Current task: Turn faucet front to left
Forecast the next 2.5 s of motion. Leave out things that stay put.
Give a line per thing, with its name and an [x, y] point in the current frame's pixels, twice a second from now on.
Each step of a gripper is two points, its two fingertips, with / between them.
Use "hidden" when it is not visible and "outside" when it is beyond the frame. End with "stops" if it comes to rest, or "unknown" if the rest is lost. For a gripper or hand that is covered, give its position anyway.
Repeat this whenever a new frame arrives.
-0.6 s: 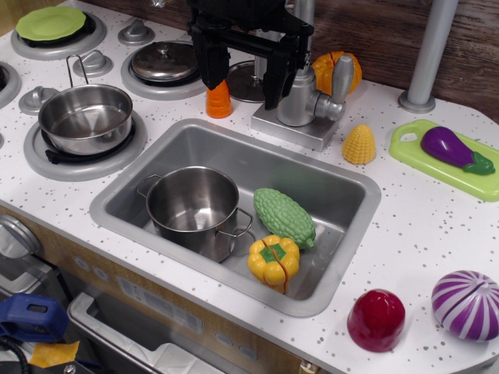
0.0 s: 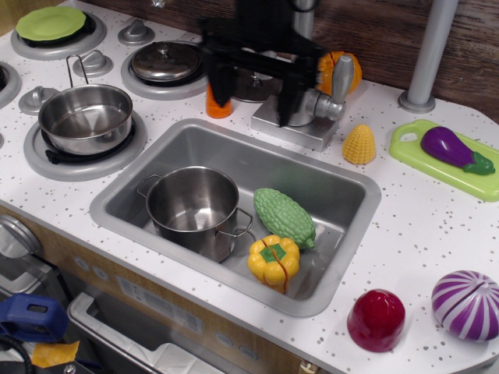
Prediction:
gray faucet spout: [285, 23] [284, 23] [279, 21] [265, 13] [260, 8] [258, 5]
black gripper: [222, 107]/[283, 127] [269, 96]/[334, 116] [279, 79]/[340, 99] [262, 59]/[316, 81] [249, 51]/[295, 74] [242, 47]/[283, 70]

